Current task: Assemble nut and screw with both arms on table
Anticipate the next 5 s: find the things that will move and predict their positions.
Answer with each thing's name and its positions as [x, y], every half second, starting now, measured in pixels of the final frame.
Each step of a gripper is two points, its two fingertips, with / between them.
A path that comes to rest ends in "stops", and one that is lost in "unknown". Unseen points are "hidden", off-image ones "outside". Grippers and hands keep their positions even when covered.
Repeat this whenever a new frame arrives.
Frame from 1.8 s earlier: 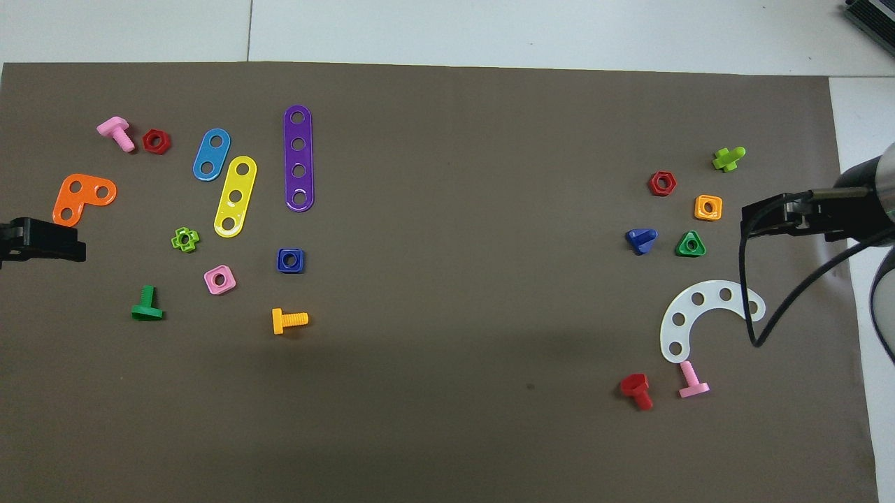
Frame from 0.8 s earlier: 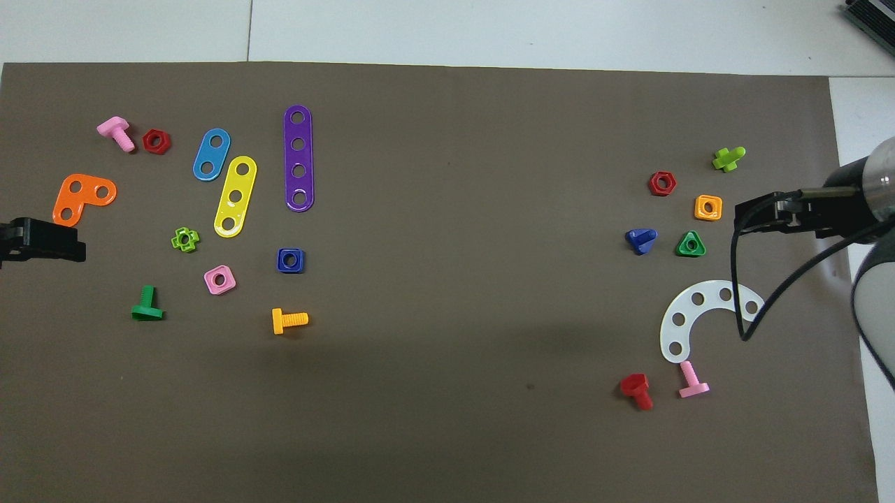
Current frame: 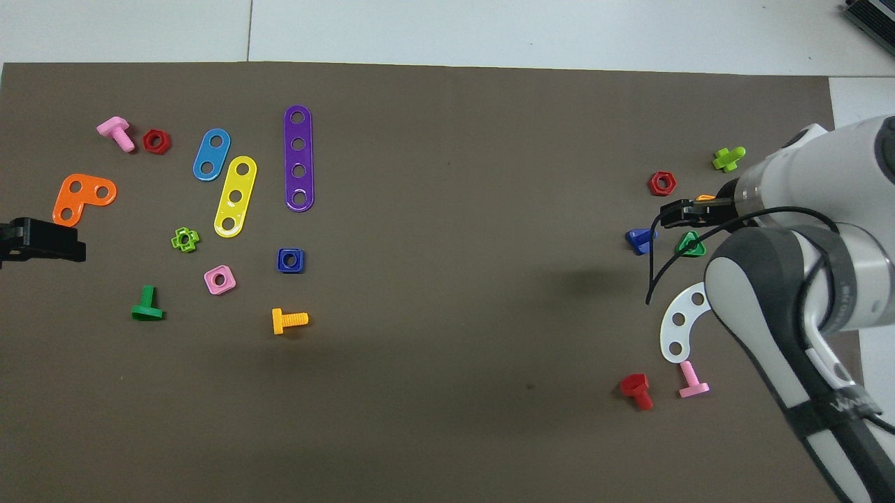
blue triangular-head screw: [640, 240] [640, 240] [640, 240] [640, 240] [638, 240] [629, 235] [557, 238] [501, 253] hidden [436, 281] [436, 281]
robot's left gripper: [74, 250]/outside [74, 250]/outside [75, 250]/outside [74, 251]/outside [79, 255]/[0, 264] [137, 247]/[70, 252] [236, 219]/[180, 224] [270, 222]/[220, 227] [300, 233]/[257, 236] [303, 248]/[264, 248] [303, 250]/[266, 247]
robot's right gripper: [723, 220]/[669, 220] [685, 210]/[639, 210] [669, 218]/[627, 219] [663, 227]/[625, 228] [654, 229]/[634, 229] [629, 213]/[620, 213] [539, 229]/[529, 227] [479, 258]/[469, 256] [441, 278]/[431, 276] [468, 270]/[429, 258] [556, 229]/[504, 213]

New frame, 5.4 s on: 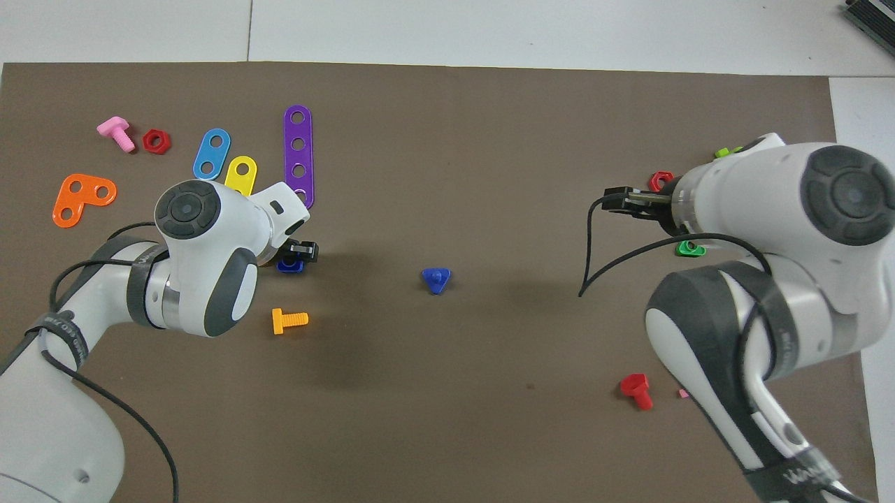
blue square nut: [291, 260] [290, 261] [287, 260] [362, 264] [419, 270] [432, 275] [435, 281] stops
robot's left gripper: [305, 252]/[271, 248] [301, 256]/[276, 252] [301, 252]/[277, 249] [374, 258]/[348, 259] [439, 264]/[414, 268] [448, 268]/[423, 272] [449, 279]/[425, 282] [455, 276]/[418, 281] [414, 226]/[361, 236] [223, 225]/[157, 231] [126, 306]/[52, 310]
robot's right gripper: [665, 216]/[607, 204] [786, 221]/[717, 213] [829, 211]/[752, 204] [834, 222]/[758, 215] stops

